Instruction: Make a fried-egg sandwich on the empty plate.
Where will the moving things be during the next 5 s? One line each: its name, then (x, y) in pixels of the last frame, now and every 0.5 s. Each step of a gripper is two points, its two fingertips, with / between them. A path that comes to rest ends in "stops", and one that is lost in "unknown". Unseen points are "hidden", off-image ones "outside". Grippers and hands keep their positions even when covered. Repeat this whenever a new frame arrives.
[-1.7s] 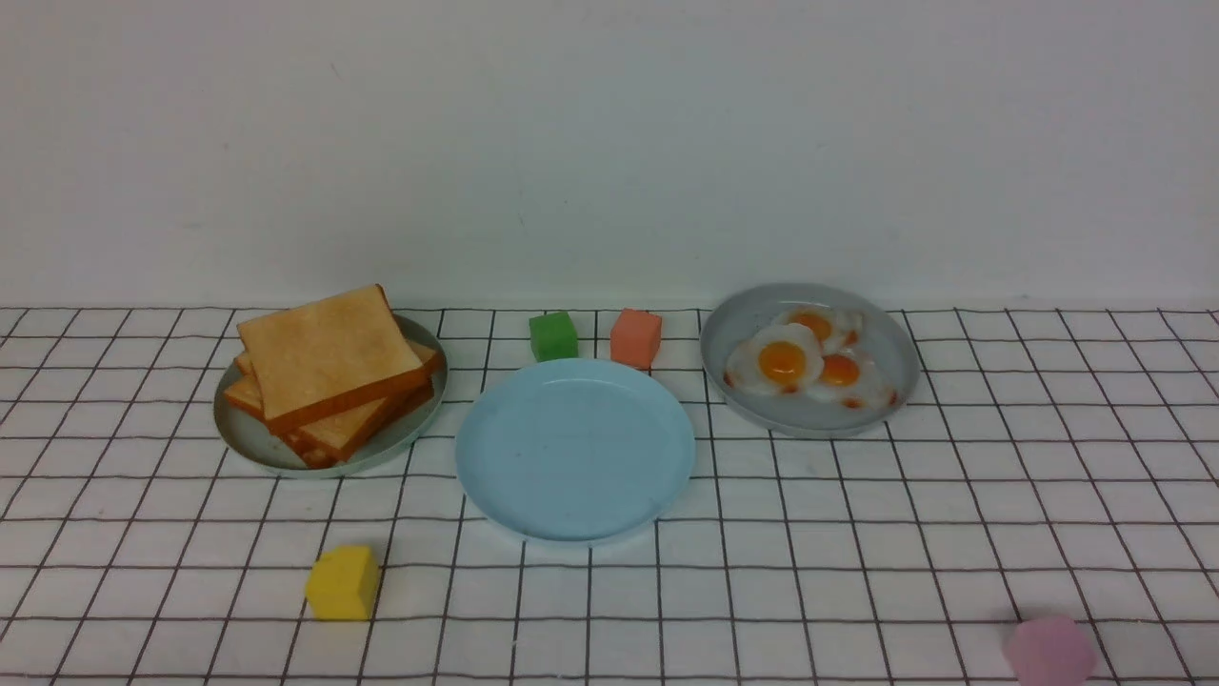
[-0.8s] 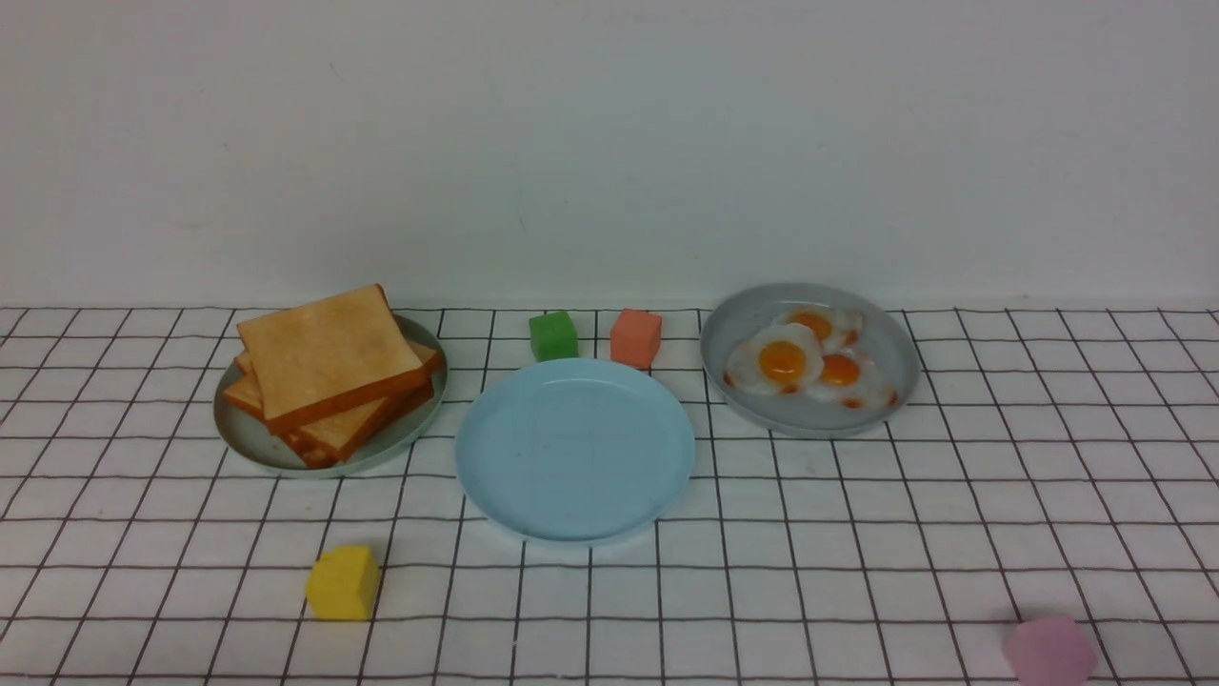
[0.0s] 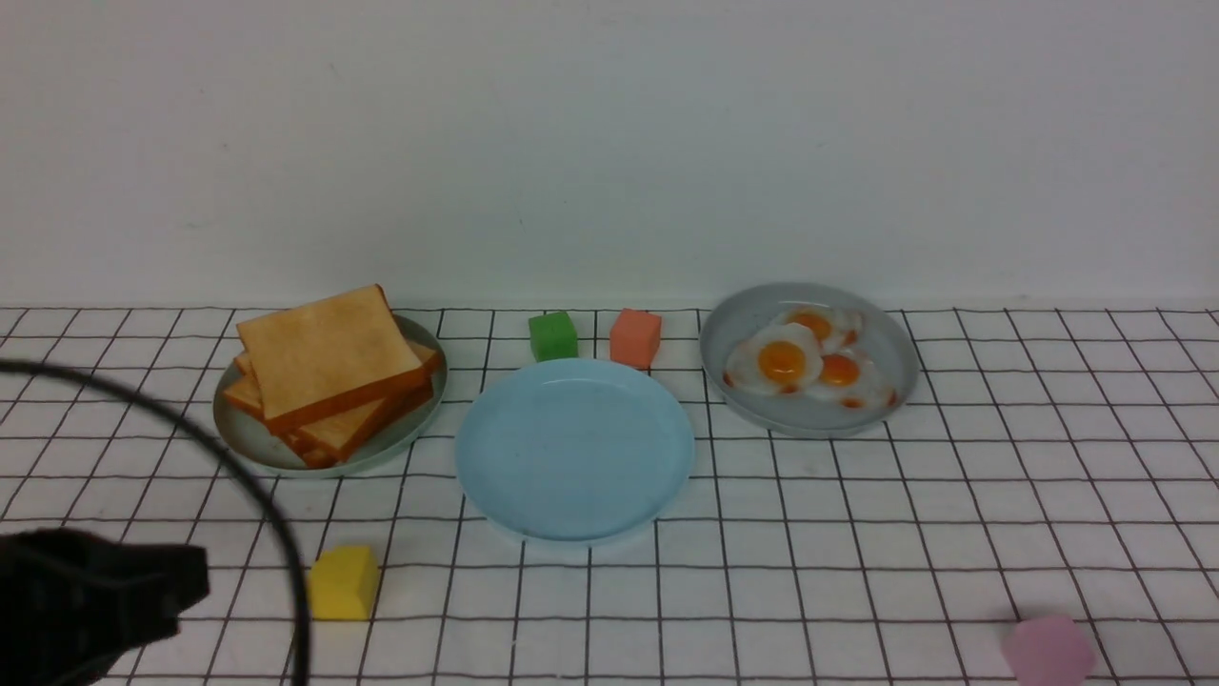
toast slice: (331, 356) (331, 356) (331, 356) (331, 356) (334, 352) (338, 345) (339, 346) (337, 347) (425, 334) (512, 364) (556, 428)
robot's left gripper: (182, 570)/(182, 570) (362, 559)/(362, 559) (355, 462)/(355, 462) (305, 369)/(315, 373) (328, 357)/(362, 392) (335, 340)/(358, 369) (326, 340)/(361, 382) (330, 362)/(356, 391) (392, 313)/(401, 324) (592, 416)/(601, 428) (578, 432)/(618, 483)

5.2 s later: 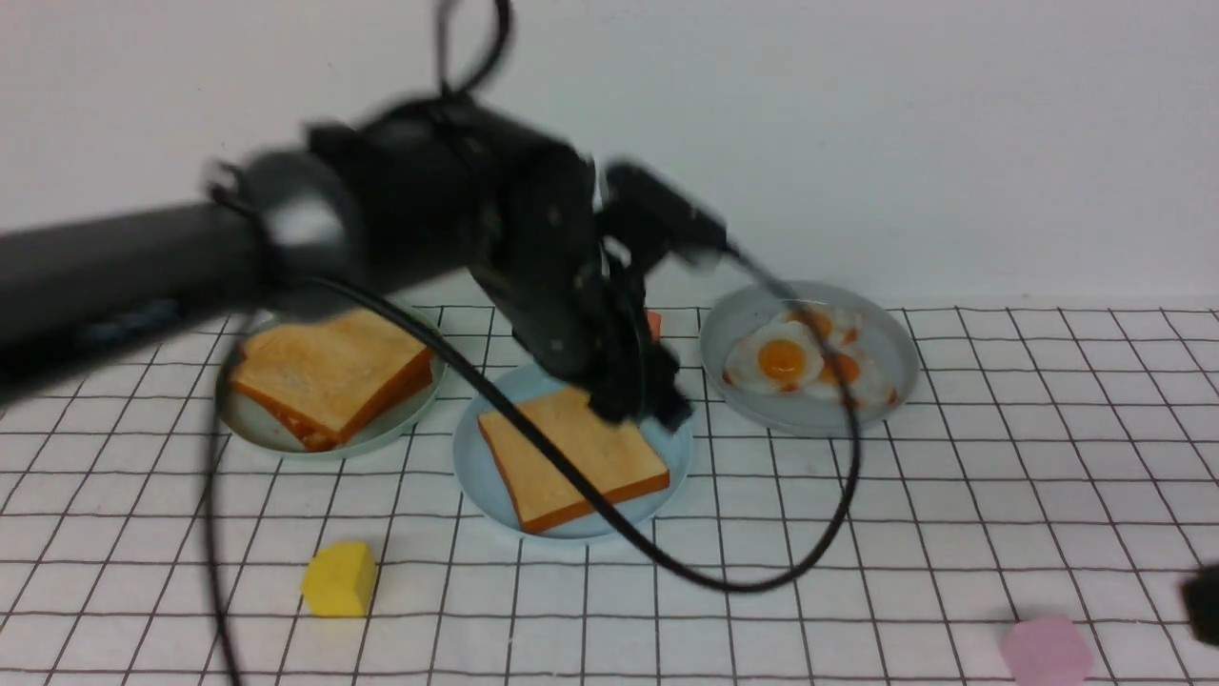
robot's left gripper: (601, 369)/(648, 414) (411, 328)/(411, 328) (219, 559)/(219, 559) (229, 519)/(229, 519) (233, 525)/(233, 525) (223, 483)/(223, 483) (208, 411)/(209, 411) (208, 411)/(209, 411) (208, 409)/(209, 411) (210, 418)/(211, 419) (210, 418)/(213, 420)
robot's right gripper: (1207, 616)/(1217, 605) (928, 388)/(942, 385) (817, 330)/(847, 326) (799, 344)/(836, 338) (807, 375)/(843, 377) (785, 325)/(818, 326) (797, 334)/(836, 331) (791, 344)/(831, 345) (785, 342)/(824, 346) (785, 343)/(818, 347) (790, 346)/(813, 347)

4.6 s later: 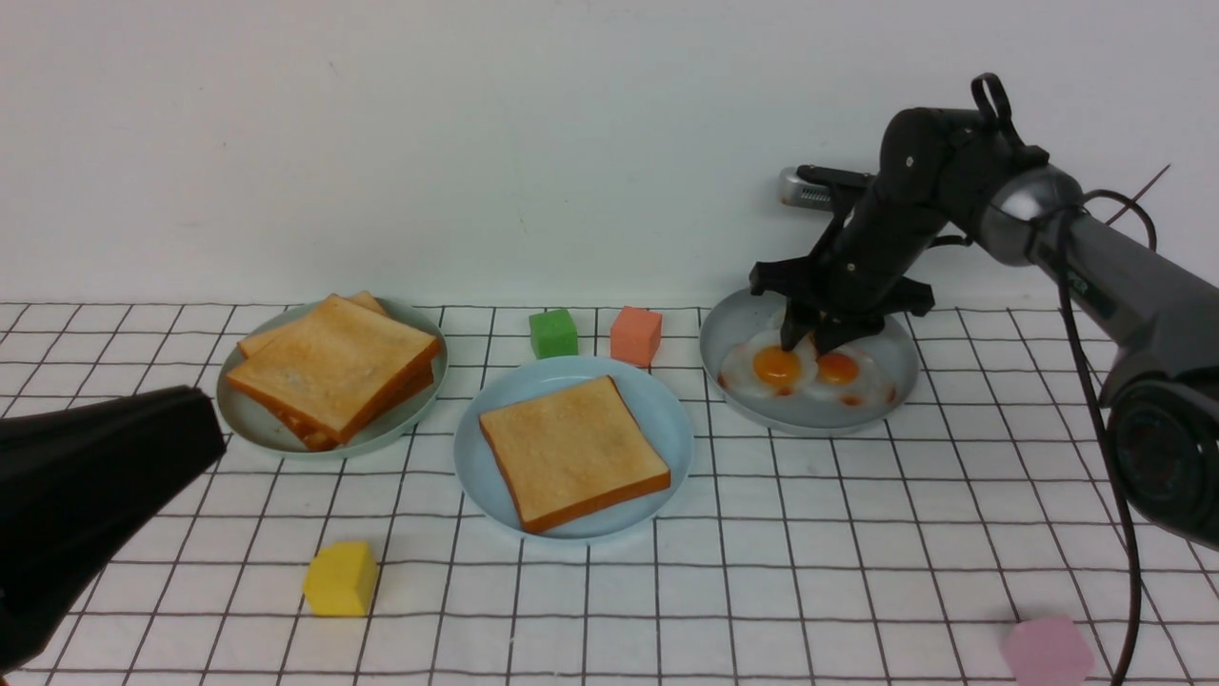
fried egg: (769, 364) (769, 341) (768, 318) (760, 287) (717, 308) (654, 368) (592, 428) (579, 440) stops
robot's left gripper: (210, 418)/(212, 419) (210, 418)/(213, 420) (210, 418)/(213, 420) (209, 417)/(214, 420) (205, 418)/(211, 423) (209, 441)/(217, 446) (220, 494)/(229, 501) (412, 491)/(412, 491) (356, 360)/(358, 360) (346, 362)/(406, 385) (339, 373)/(391, 403)
robot's right gripper: (785, 345)/(816, 348) (793, 344)/(809, 345) (791, 308)/(801, 309) (820, 202)/(830, 203) (665, 347)/(674, 348) (602, 385)/(611, 386) (620, 357)/(676, 364) (963, 322)/(966, 322) (1150, 455)/(1153, 455) (1153, 465)/(1158, 464) (1153, 466)/(1159, 464)

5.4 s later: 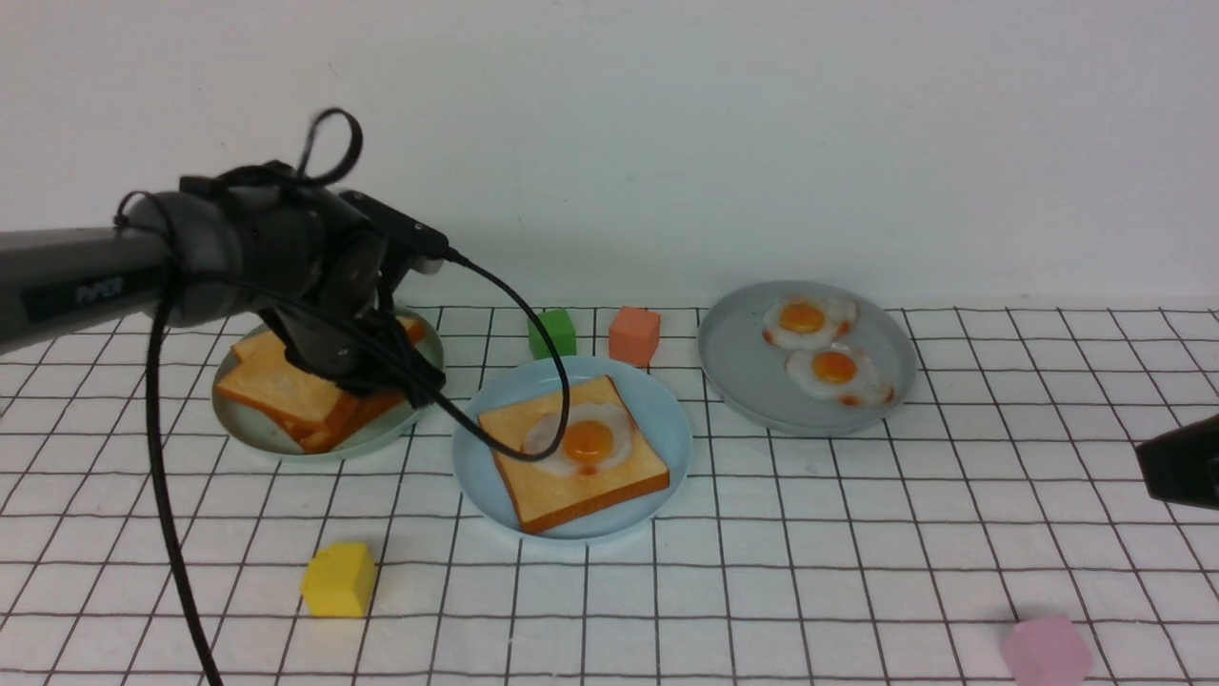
toast slice: (328, 362) (387, 278) (577, 414) (577, 419) (589, 394) (587, 431) (585, 440) stops
robot's left gripper: (347, 374)/(372, 388) (410, 282)/(420, 288) (594, 421)/(600, 429) (590, 432)/(595, 442) (600, 407)/(605, 418) (600, 462)/(603, 473) (568, 451)/(591, 502) (561, 281)/(561, 281) (221, 592)/(221, 592) outside outside
robot's right gripper: (1152, 467)/(1159, 464) (1155, 475)/(1164, 472) outside outside outside outside outside outside outside outside outside

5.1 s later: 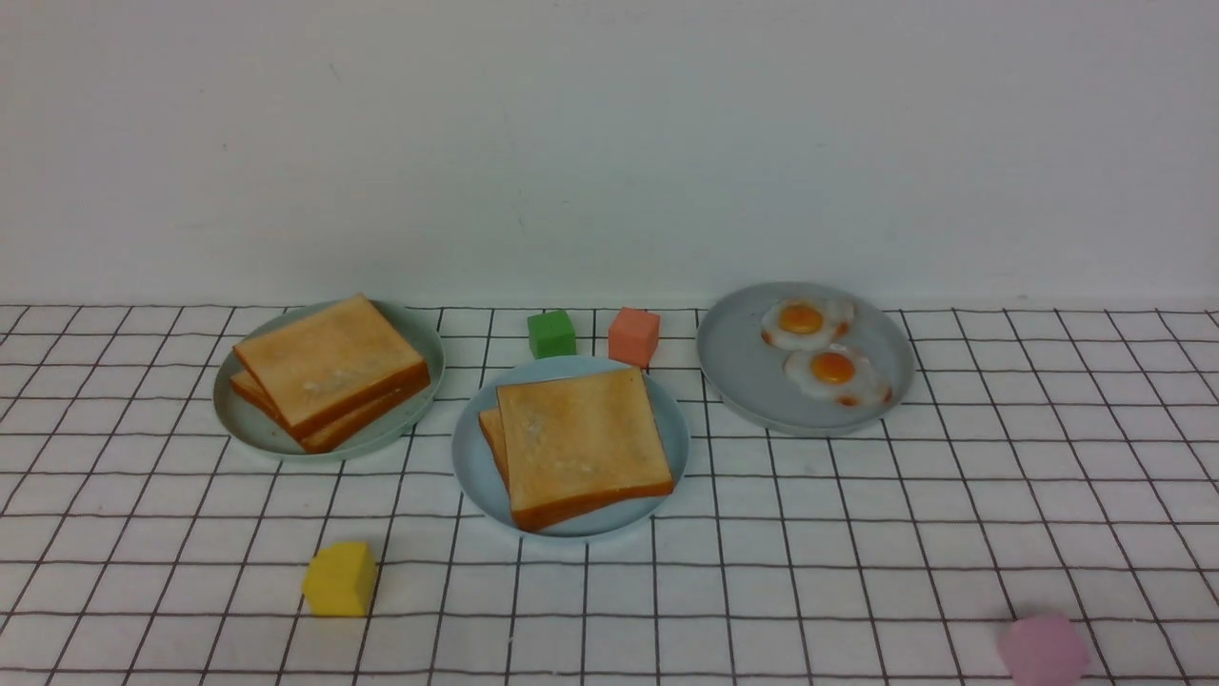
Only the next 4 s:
robot's left gripper: outside outside outside outside (32, 628)/(32, 628) outside stops

